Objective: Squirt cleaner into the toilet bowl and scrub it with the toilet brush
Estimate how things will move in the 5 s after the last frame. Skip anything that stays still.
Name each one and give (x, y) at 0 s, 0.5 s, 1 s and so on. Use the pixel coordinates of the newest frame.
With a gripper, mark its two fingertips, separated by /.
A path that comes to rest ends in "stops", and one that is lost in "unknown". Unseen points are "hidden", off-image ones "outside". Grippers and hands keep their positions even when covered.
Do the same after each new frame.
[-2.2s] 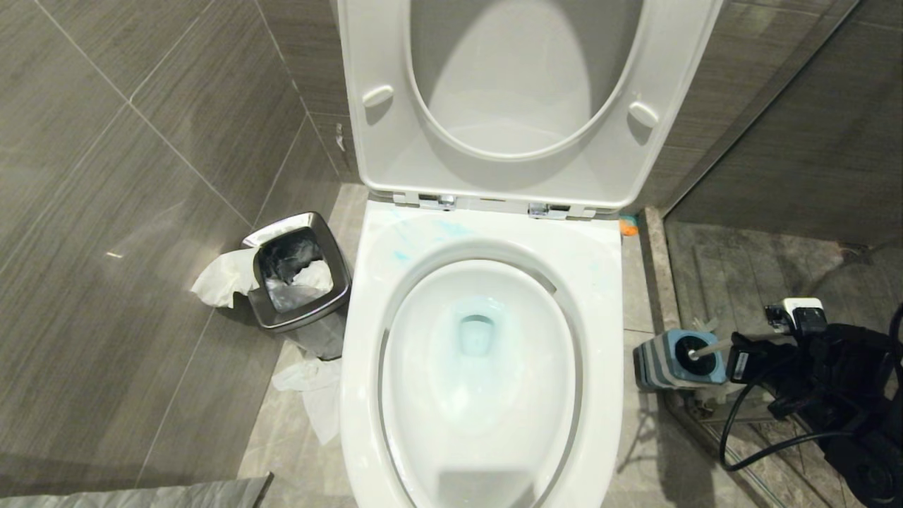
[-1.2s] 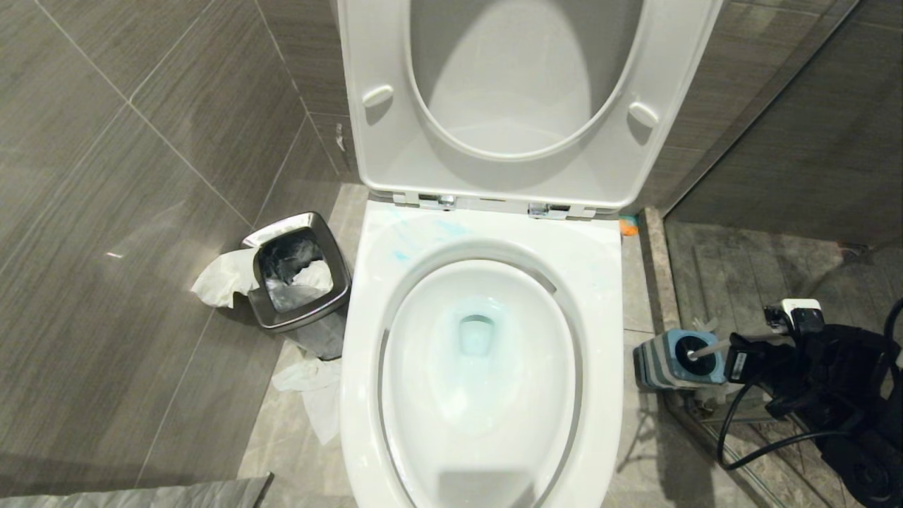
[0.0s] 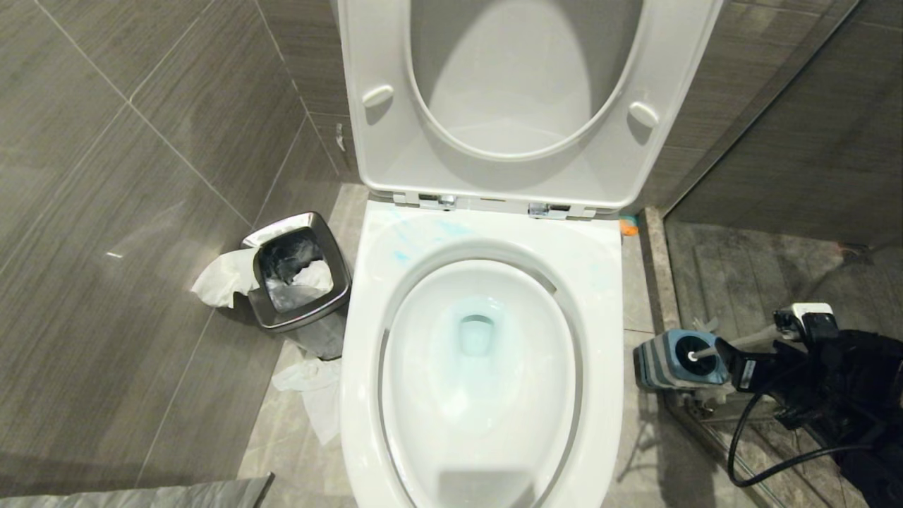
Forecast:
right gripper: (717, 339)/(776, 340) (738, 338)/(807, 339) (783, 327)/(847, 324) (843, 310)/(899, 305) (892, 294)/(902, 291) outside outside outside outside outside outside

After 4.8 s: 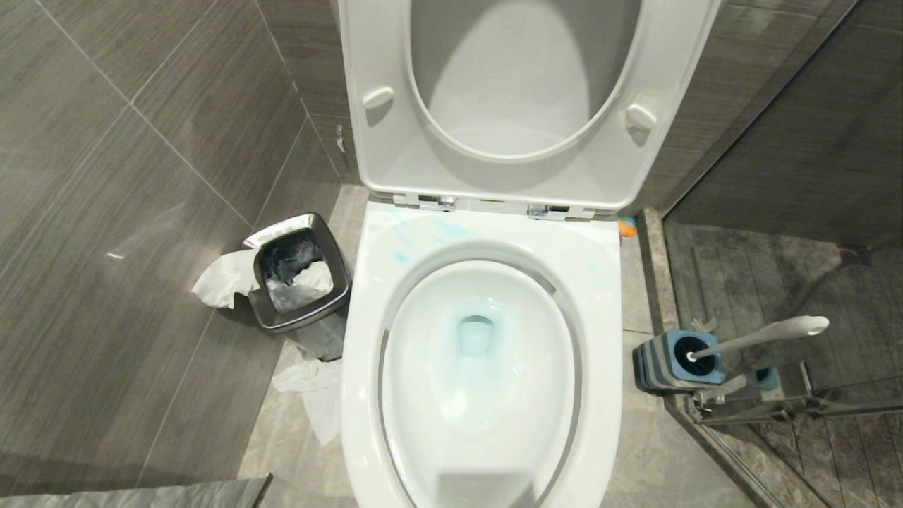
white toilet seat: (516, 87) (516, 87) (516, 87) (516, 87) (516, 87) (516, 87) (520, 83) (527, 73) (535, 63) stops
white toilet lid: (519, 73) (519, 73) (519, 73) (519, 73) (519, 73) (519, 73) (523, 70) (533, 59) (542, 47) stops

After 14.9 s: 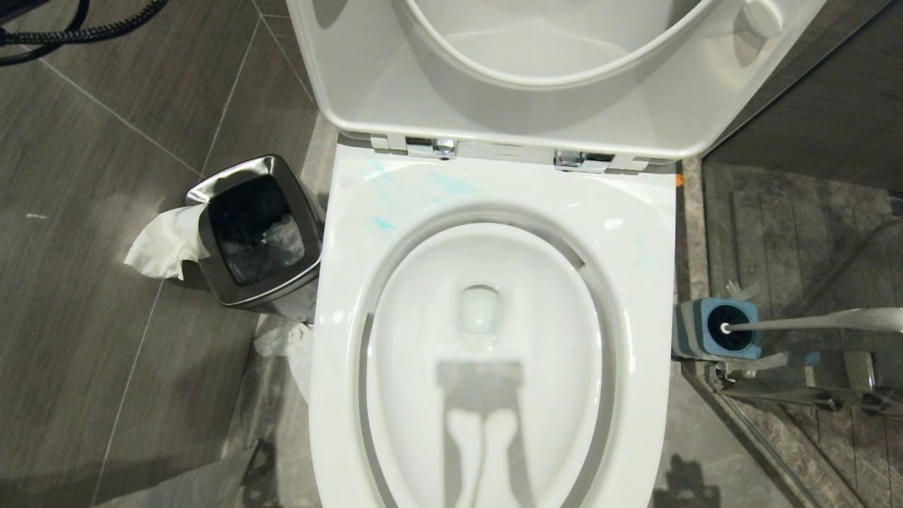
white toilet seat: (539, 62) (547, 65) (549, 67) (551, 69) (552, 70) (551, 79) (552, 89) (559, 118) (560, 184) (557, 264) (553, 345)
white toilet lid: (546, 45) (553, 49) (555, 51) (556, 53) (557, 55) (550, 64) (543, 76) (544, 79) (546, 80) stops

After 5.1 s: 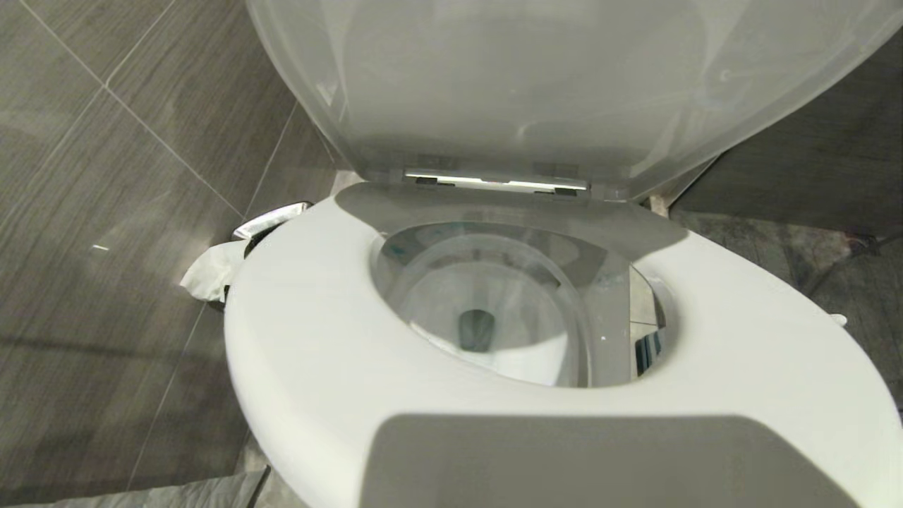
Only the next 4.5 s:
white toilet seat: (553, 356) (544, 364) (535, 374) (530, 379) (525, 382) (521, 386) (518, 387) (517, 388) (514, 389) (504, 395)
white toilet lid: (550, 83) (552, 85) (549, 86) (556, 162) (565, 249) (569, 329) (561, 353) (556, 354) (550, 356) (524, 329)
left gripper: outside outside outside outside outside (242, 236)/(220, 206) (235, 263)/(214, 235) (240, 247)/(218, 219) (222, 220)/(198, 190) (207, 224)/(183, 194)

